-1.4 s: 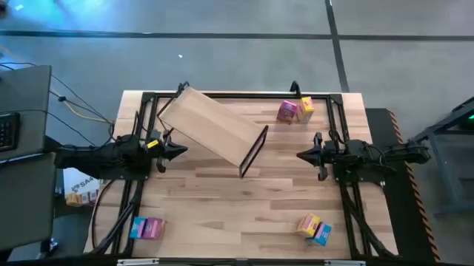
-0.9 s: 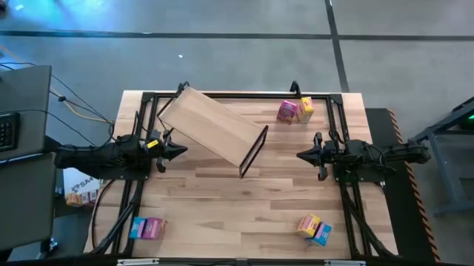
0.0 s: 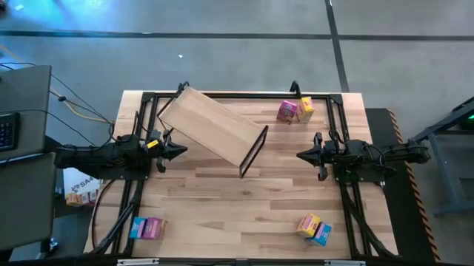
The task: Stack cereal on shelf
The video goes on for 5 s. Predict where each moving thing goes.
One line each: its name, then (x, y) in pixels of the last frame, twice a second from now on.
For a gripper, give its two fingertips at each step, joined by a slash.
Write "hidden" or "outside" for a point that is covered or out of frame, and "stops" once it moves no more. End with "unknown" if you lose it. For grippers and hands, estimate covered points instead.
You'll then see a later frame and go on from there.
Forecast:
yellow cereal box: (305, 109) (305, 109) (305, 109) (305, 109) (305, 109) (305, 109) (305, 109) (305, 110) (314, 106) (298, 72) (270, 106)
robot's right gripper: (297, 155)/(297, 155) (297, 155)/(297, 155) (339, 102)/(339, 102) (321, 92)/(330, 92) (309, 89)/(321, 88) (301, 98)/(312, 97) (302, 103)/(313, 102) (300, 108)/(310, 106) (312, 104)/(316, 103) (296, 72)/(301, 70) (257, 118)/(261, 114)

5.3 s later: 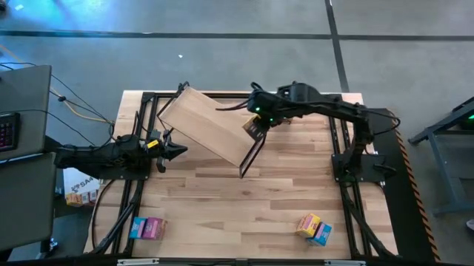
robot's left gripper: (187, 149)/(187, 149) (187, 149)/(187, 149) (187, 149)/(187, 149) (187, 149)/(187, 149) (187, 149)/(187, 149) (187, 149)/(187, 149) (187, 149)/(187, 149) (187, 149)/(187, 149) (170, 131)/(170, 131) (170, 113)/(168, 114) (175, 109)/(175, 116)
robot's right gripper: (257, 125)/(261, 120) (256, 127)/(260, 123) (254, 127)/(259, 122) (250, 130)/(257, 121) (249, 124)/(255, 115) (251, 118)/(256, 108) (273, 119)/(277, 110) (282, 126)/(285, 121) (285, 136)/(285, 129) (285, 137)/(284, 129) (283, 127)/(284, 124)

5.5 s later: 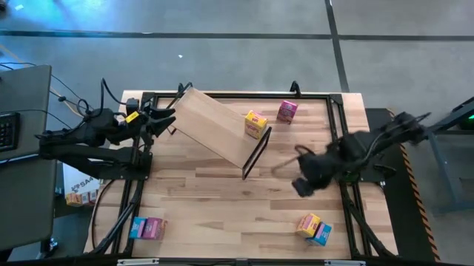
robot's right gripper: (302, 196)/(312, 192) (312, 221)/(326, 218) (307, 224)/(322, 225) (305, 226)/(319, 227) (303, 225)/(317, 226) (302, 218)/(315, 218) (307, 218)/(321, 219) (304, 216)/(318, 218) (302, 214)/(316, 216) (303, 213)/(317, 215) (298, 217)/(311, 219)

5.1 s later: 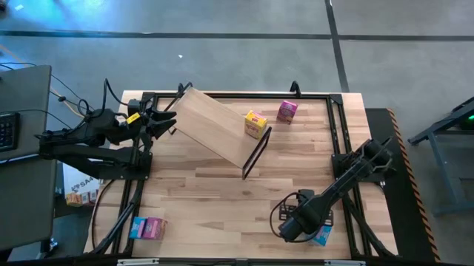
yellow cereal box: hidden hidden (279, 195) (260, 166) (244, 142) (244, 141) (244, 141) (243, 140) (241, 139) (238, 137) (235, 136)
robot's left gripper: (177, 114)/(177, 120) (179, 114)/(179, 121) (182, 111)/(181, 117) (186, 111)/(184, 118) (187, 112)/(186, 118) (187, 112)/(186, 118) (187, 113)/(186, 120) (187, 113)/(186, 120) (187, 113)/(186, 120) (187, 113)/(186, 120) (192, 117)/(193, 126)
robot's right gripper: (298, 216)/(311, 218) (304, 214)/(311, 215) (283, 191)/(287, 190) (248, 147)/(252, 143) (246, 147)/(250, 142) (250, 146)/(253, 141) (251, 147)/(254, 142) (250, 146)/(256, 138) (246, 143)/(252, 135) (240, 136)/(247, 128) (270, 131)/(271, 129)

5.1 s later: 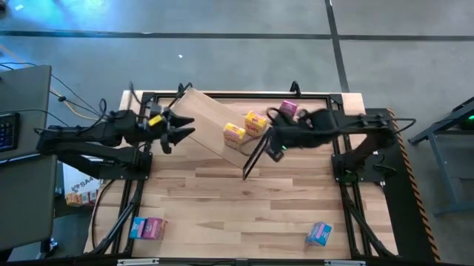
yellow cereal box: (234, 136) (234, 136) (234, 136) (236, 136) (240, 136) (244, 136) stops
robot's left gripper: (196, 122)/(196, 130) (220, 150)/(220, 150) (222, 136)/(222, 136) (230, 139)/(230, 139) (234, 136)/(234, 136) (235, 135)/(235, 135) (232, 138)/(232, 138) (235, 137)/(235, 137) (237, 134)/(237, 134) (229, 137)/(229, 137) (232, 147)/(232, 147)
robot's right gripper: (278, 134)/(279, 134) (295, 131)/(295, 131) (295, 131)/(295, 131) (295, 130)/(295, 130) (294, 130)/(294, 130) (293, 130)/(293, 130) stops

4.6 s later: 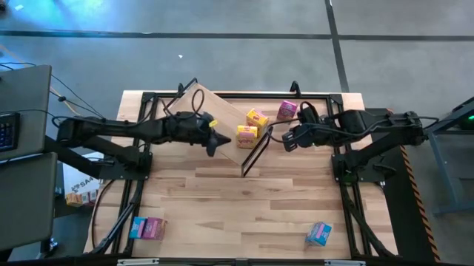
robot's left gripper: (231, 141)/(231, 141) (233, 148)/(233, 148) (235, 144)/(235, 144) (235, 140)/(235, 140) (229, 138)/(229, 138) (235, 149)/(235, 149) (237, 140)/(237, 140) (228, 138)/(228, 138) (209, 126)/(209, 126) (203, 113)/(203, 113) (204, 113)/(204, 113)
robot's right gripper: (290, 130)/(290, 130) (290, 129)/(290, 129) (290, 129)/(290, 129) (290, 129)/(290, 129) (290, 128)/(290, 128) (290, 128)/(290, 128) (290, 128)/(290, 128) (291, 125)/(291, 125) (298, 109)/(300, 108) (287, 109)/(294, 101) (284, 113)/(290, 104)

